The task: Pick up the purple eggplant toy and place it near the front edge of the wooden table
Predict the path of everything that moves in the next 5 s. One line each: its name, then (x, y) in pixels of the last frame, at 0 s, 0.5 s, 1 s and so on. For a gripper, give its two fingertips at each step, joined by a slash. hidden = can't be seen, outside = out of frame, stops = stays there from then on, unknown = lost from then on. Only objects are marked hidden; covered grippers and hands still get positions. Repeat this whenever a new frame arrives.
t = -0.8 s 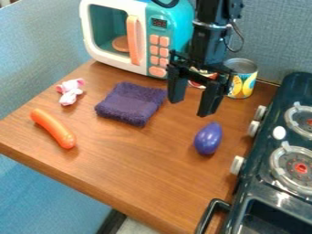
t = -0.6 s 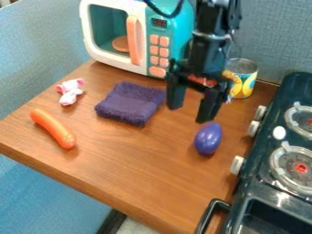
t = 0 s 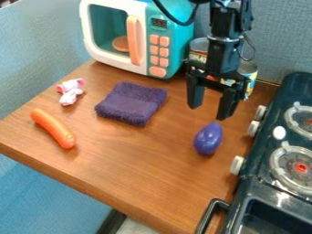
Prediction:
purple eggplant toy: (208, 139) (208, 139) (206, 139) (205, 140) (201, 144) (190, 168) (175, 192) (168, 193) (167, 194) stops
black robot gripper: (194, 107)/(222, 119) (198, 121)/(226, 131) (196, 134)/(223, 143) (195, 141)/(220, 149) (188, 143)/(216, 155) (176, 165)/(207, 181) (162, 187)/(193, 205) (155, 188)/(186, 205) (153, 190)/(185, 206) (148, 184)/(181, 200) (130, 149)/(163, 165)

